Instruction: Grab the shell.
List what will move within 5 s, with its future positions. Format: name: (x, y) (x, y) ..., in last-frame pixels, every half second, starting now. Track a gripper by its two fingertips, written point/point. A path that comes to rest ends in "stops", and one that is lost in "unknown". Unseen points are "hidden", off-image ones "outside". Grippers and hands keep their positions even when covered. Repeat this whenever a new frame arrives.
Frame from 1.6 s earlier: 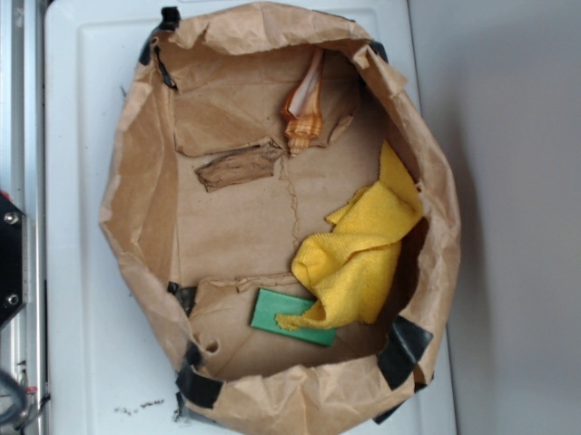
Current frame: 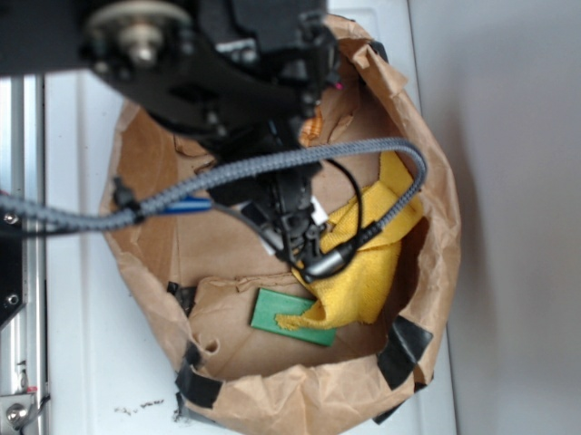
black robot gripper: (271, 243)/(317, 211) (290, 246)/(331, 219) (310, 250)/(346, 227) (316, 210)/(349, 186) (320, 189)/(352, 165) (325, 197)/(355, 174) (339, 206)/(369, 182) (337, 212)/(368, 187) (333, 197)/(365, 172) (344, 178)/(377, 151) (354, 169)/(387, 142)

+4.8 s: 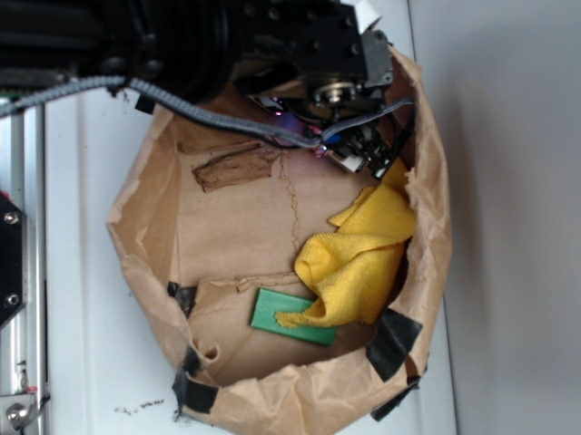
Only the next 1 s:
black robot gripper: (351, 166)/(384, 139) (358, 173)/(391, 147) (361, 177)/(396, 152)

